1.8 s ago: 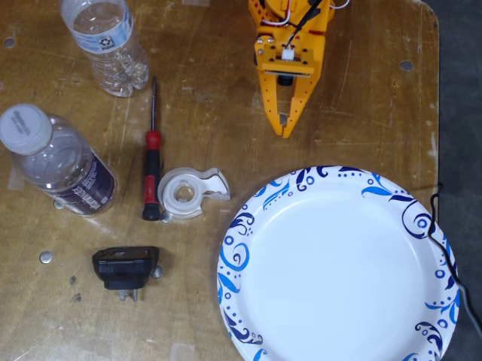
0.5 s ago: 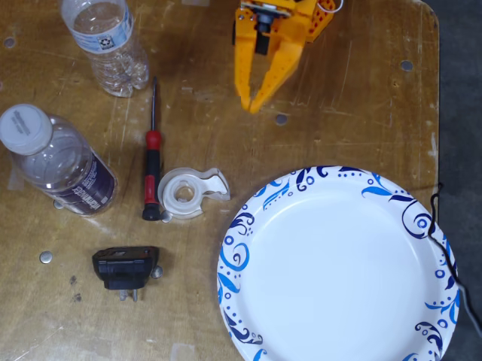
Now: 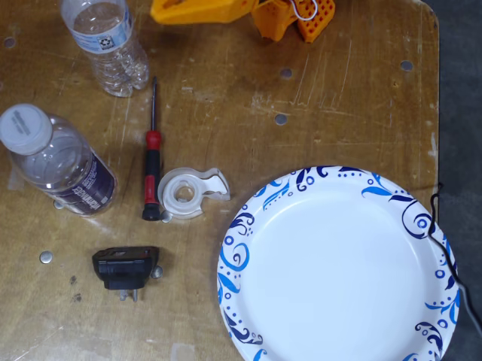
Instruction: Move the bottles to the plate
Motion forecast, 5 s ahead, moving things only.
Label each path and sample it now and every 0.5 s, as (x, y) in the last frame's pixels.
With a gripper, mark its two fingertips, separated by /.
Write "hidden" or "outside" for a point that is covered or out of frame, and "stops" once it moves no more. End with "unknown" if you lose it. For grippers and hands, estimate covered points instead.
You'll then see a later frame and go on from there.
clear water bottle with blue label: (103, 39) (103, 39) (103, 39) (103, 39) (103, 39) (103, 39) (104, 40) (108, 41) (103, 42) (115, 43) (210, 49)
gripper: (154, 22)/(153, 22) (142, 4)/(141, 3) outside outside outside outside outside outside outside outside outside

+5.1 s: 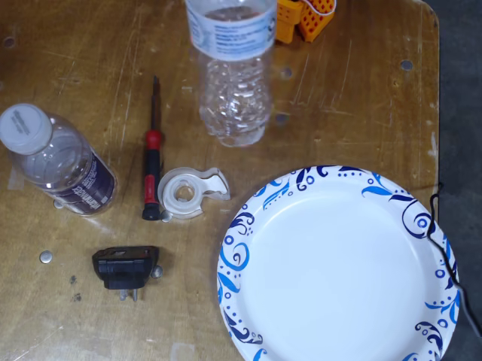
clear water bottle with blue label: (233, 51) (318, 166) (375, 232) (400, 249) (397, 250) (391, 250) (383, 250) (383, 252) (386, 256) stops
gripper: outside (335, 142)/(318, 146) (422, 250)/(406, 253) (453, 270)/(437, 274) (444, 268)/(429, 273) (434, 267)/(420, 270) (416, 259)/(402, 263) (434, 259)/(402, 269) (447, 226)/(414, 237) (284, 168)/(252, 170) (128, 115)/(105, 105)

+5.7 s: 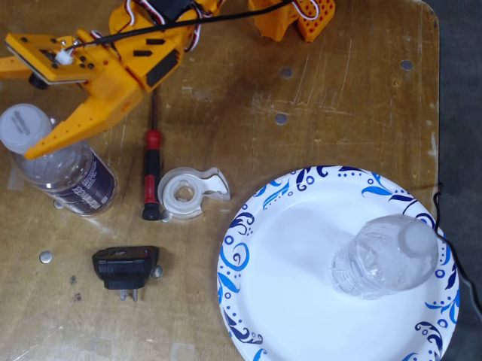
vitaminwater bottle with purple label: (59, 162) (56, 159) (53, 157) (50, 154) (154, 199) (258, 244) (300, 257) (290, 242) (301, 255) (293, 270) (290, 264)
gripper: (28, 156)/outside (16, 165)/outside (17, 173)/(1, 155) outside (42, 185)/(18, 173) (274, 272)/(236, 269) (320, 287)/(285, 287) (317, 273)/(284, 273) (326, 279)/(293, 281) (325, 285)/(291, 288) (325, 282)/(291, 284)

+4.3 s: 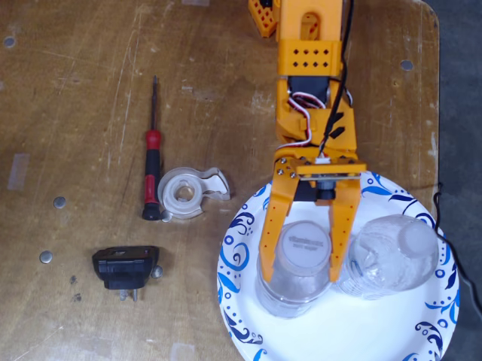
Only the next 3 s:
vitaminwater bottle with purple label: (294, 270) (292, 270) (288, 254) (297, 258) (302, 261) (299, 263) (297, 264)
gripper: (327, 285)/(293, 288) (325, 287)/(291, 289) (317, 274)/(283, 275) (319, 275)/(286, 275) (333, 274)/(296, 277) (321, 275)/(279, 277) (332, 273)/(267, 277)

